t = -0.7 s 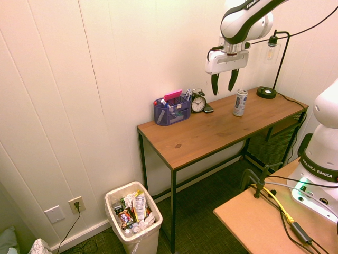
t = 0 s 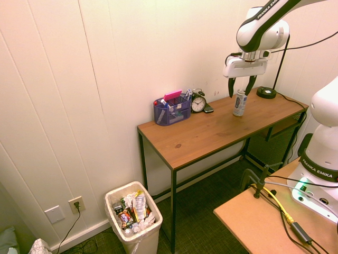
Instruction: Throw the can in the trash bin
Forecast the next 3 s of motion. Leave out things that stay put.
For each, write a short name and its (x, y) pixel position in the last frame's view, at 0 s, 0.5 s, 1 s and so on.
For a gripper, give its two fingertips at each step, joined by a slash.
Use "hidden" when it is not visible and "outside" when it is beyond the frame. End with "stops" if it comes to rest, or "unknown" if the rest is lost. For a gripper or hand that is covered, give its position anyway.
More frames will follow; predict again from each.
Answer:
silver drink can: (240, 103) (240, 103) (240, 103) (239, 102) (237, 101) (205, 89) (151, 111)
robot gripper: (231, 97)/(246, 95) (236, 98)/(251, 97) (233, 97)/(248, 96) (234, 95)/(246, 95) (234, 94)/(245, 94) (201, 82)/(212, 80) (144, 104)/(157, 101)

